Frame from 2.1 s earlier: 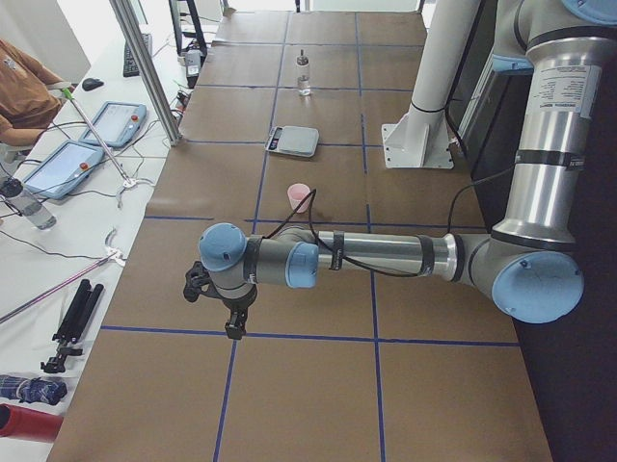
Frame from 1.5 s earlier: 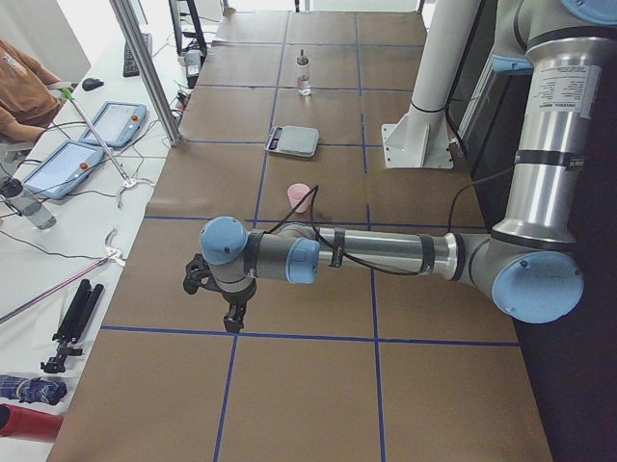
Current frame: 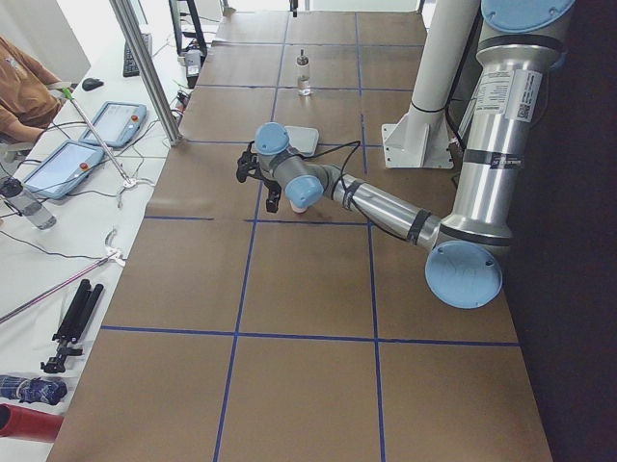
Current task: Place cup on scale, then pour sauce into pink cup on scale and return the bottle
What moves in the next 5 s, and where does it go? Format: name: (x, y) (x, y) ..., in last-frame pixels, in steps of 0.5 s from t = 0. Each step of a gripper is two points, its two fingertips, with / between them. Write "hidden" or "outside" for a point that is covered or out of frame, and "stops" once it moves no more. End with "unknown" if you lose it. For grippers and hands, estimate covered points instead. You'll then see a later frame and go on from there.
pink cup: (299, 197) (299, 197) (299, 197) (299, 197) (299, 197) (298, 191) (294, 172) (291, 151) (290, 129) stops
robot's left gripper: (282, 204)/(288, 180) (292, 204)/(297, 182) (294, 207)/(299, 187) (296, 209)/(300, 191) (297, 212)/(300, 196) (297, 209)/(299, 201) (298, 197)/(298, 197) (293, 151)/(293, 150) (292, 129)/(292, 129) stops

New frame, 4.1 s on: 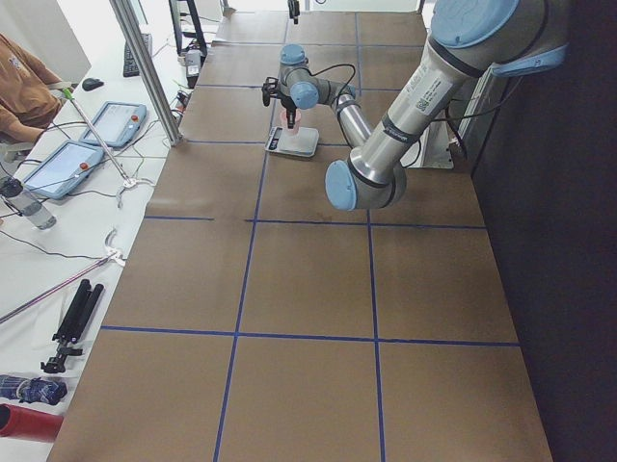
robot's left gripper: (293, 128)/(293, 128) (294, 130)/(294, 129) (295, 132)/(295, 132) (296, 133)/(296, 132) (298, 130)/(298, 123) (296, 122)/(297, 113) (289, 124)/(290, 115) (289, 124)/(289, 115) (287, 123)/(287, 113) (284, 123)/(284, 113) (274, 141)/(277, 131)
robot's right gripper: (300, 26)/(296, 21) (300, 26)/(296, 21) (300, 26)/(296, 21) (300, 26)/(296, 21) (299, 26)/(296, 21) (294, 37)/(291, 32) (302, 47)/(298, 44) (321, 52)/(315, 49) (326, 74)/(321, 66) (324, 79)/(322, 70) (319, 78)/(318, 68)

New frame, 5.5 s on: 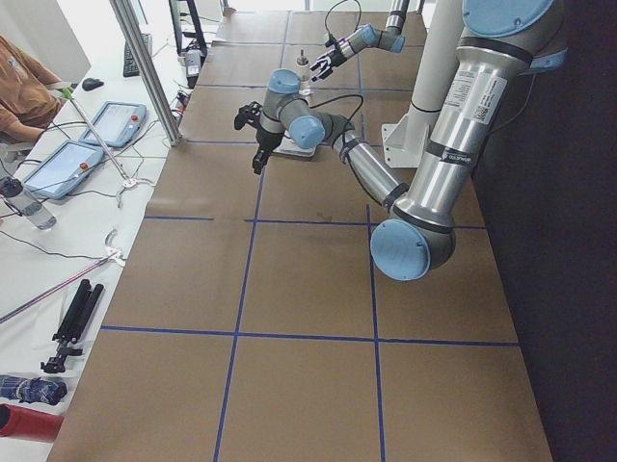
robot's left gripper: (258, 172)/(264, 164) (256, 187)/(262, 178) stops
robot's right gripper: (316, 81)/(315, 71) (313, 83)/(313, 73) (312, 86)/(312, 76) (312, 87)/(312, 76) (310, 88)/(310, 78) (307, 90)/(307, 79) (305, 90)/(305, 79) (303, 90)/(304, 79) (302, 89)/(303, 78) (300, 86)/(301, 79) (297, 86)/(296, 78)

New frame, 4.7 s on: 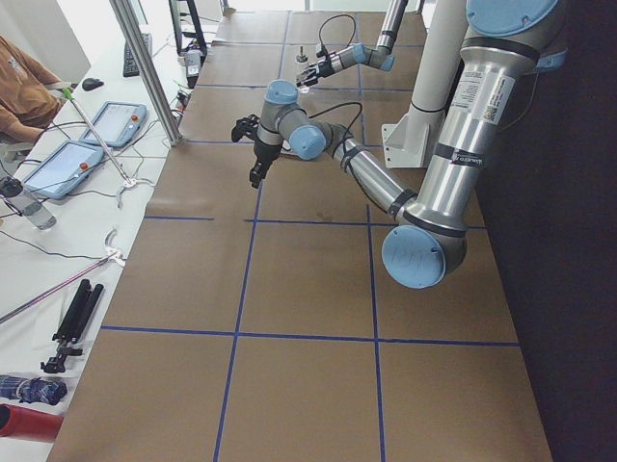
clear glass sauce bottle: (303, 72) (298, 77) (294, 81) (291, 86) (290, 90) hidden hidden hidden hidden hidden hidden
robot's right gripper: (300, 85)/(300, 78) (294, 91)/(294, 82) (289, 99)/(288, 88) (288, 102)/(288, 91) (289, 107)/(288, 94) (288, 103)/(286, 89) (287, 99)/(285, 84) (288, 96)/(285, 81) (290, 98)/(287, 84) stops

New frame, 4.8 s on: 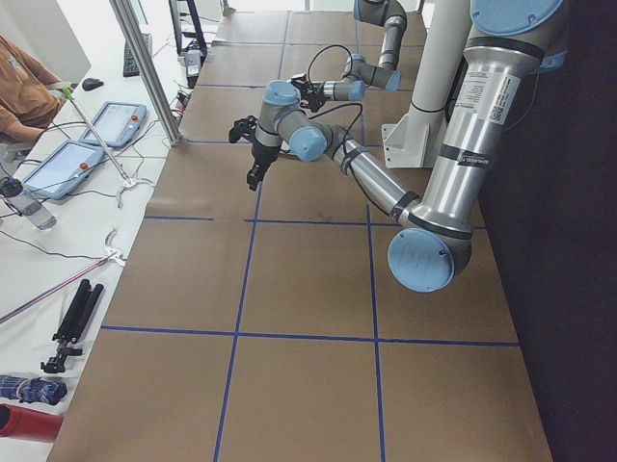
robot's right gripper: (291, 99)/(287, 86) (289, 98)/(286, 85) (286, 94)/(283, 82) (285, 91)/(280, 80) (283, 87)/(278, 78) (283, 82)/(278, 72) (282, 79)/(278, 71) stops

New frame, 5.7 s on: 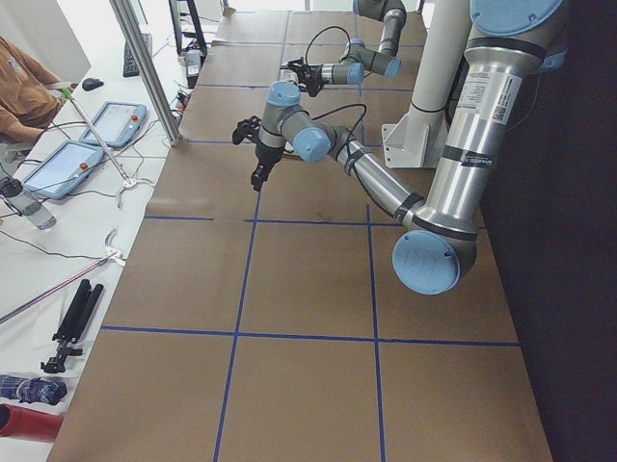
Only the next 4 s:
clear glass sauce bottle: (288, 76) (291, 78) (294, 80) (299, 74) (304, 65) (304, 67) (304, 71) stops
robot's right gripper: (288, 83)/(284, 70) (291, 89)/(287, 74) (294, 90)/(292, 76) (298, 83)/(297, 72) (301, 78)/(301, 70) (301, 85)/(302, 78) stops

